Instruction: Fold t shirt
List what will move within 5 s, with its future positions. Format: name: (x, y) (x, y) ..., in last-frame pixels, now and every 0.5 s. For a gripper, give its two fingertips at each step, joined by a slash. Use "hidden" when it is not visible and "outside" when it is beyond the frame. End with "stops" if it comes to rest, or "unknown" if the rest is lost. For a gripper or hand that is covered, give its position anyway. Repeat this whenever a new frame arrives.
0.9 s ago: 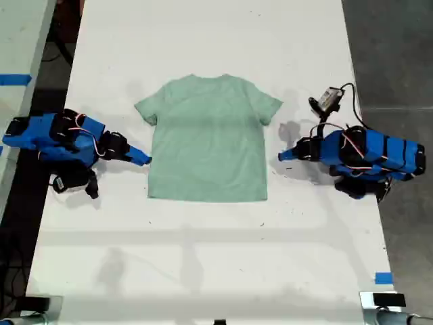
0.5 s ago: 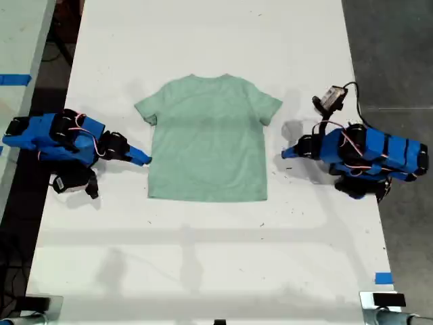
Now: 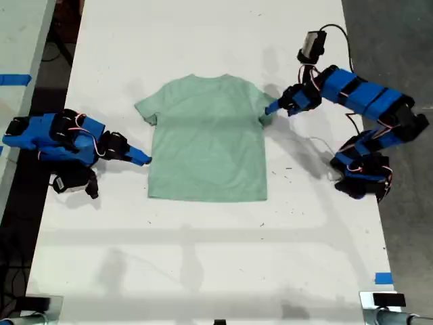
robot's right gripper: (286, 109)/(302, 112) (286, 101)/(297, 104) (279, 91)/(280, 92) (223, 108)/(225, 108) (243, 94)/(248, 94) (285, 148)/(285, 148) (289, 151)/(290, 151) stops

